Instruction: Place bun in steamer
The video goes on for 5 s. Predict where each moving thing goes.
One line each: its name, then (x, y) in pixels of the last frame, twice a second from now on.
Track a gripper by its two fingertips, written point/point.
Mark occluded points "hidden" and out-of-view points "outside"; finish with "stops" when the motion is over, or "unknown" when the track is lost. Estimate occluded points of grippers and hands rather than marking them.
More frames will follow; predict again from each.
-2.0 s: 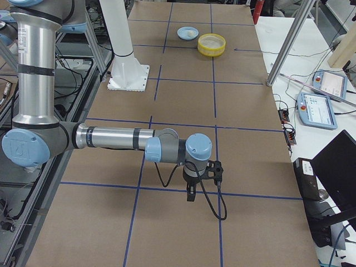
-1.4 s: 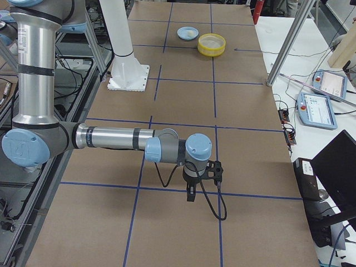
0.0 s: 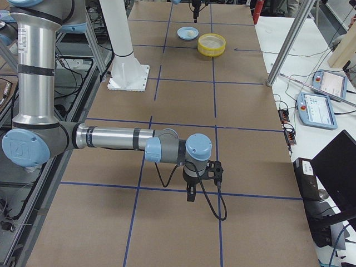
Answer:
white bun: (190, 34) (190, 34) (190, 34) (190, 34) (190, 34) (190, 34) (190, 34) (191, 33) (191, 30) (193, 28) (200, 30)
robot's left gripper: (195, 23)/(193, 28) (191, 29)/(189, 34) (190, 31)/(188, 37) (190, 32)/(188, 38) (190, 34)/(188, 38) (190, 35)/(188, 38) (189, 36)/(189, 38) (190, 36)/(189, 37) (189, 33)/(189, 34) (193, 26)/(193, 27) (204, 19)/(203, 20)

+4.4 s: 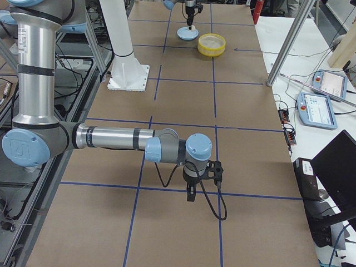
white bun: (191, 28) (199, 30) (206, 31) (212, 34) (211, 39) (210, 43) stops
robot's left gripper: (192, 28)/(191, 29) (202, 20)/(201, 21) (209, 21)/(209, 23) (211, 37)/(210, 38) (209, 43)/(208, 45) (209, 44)/(208, 46) (210, 41)/(208, 47) (214, 29)/(212, 35) (212, 4)/(209, 9) outside/(202, 1) outside/(200, 1)

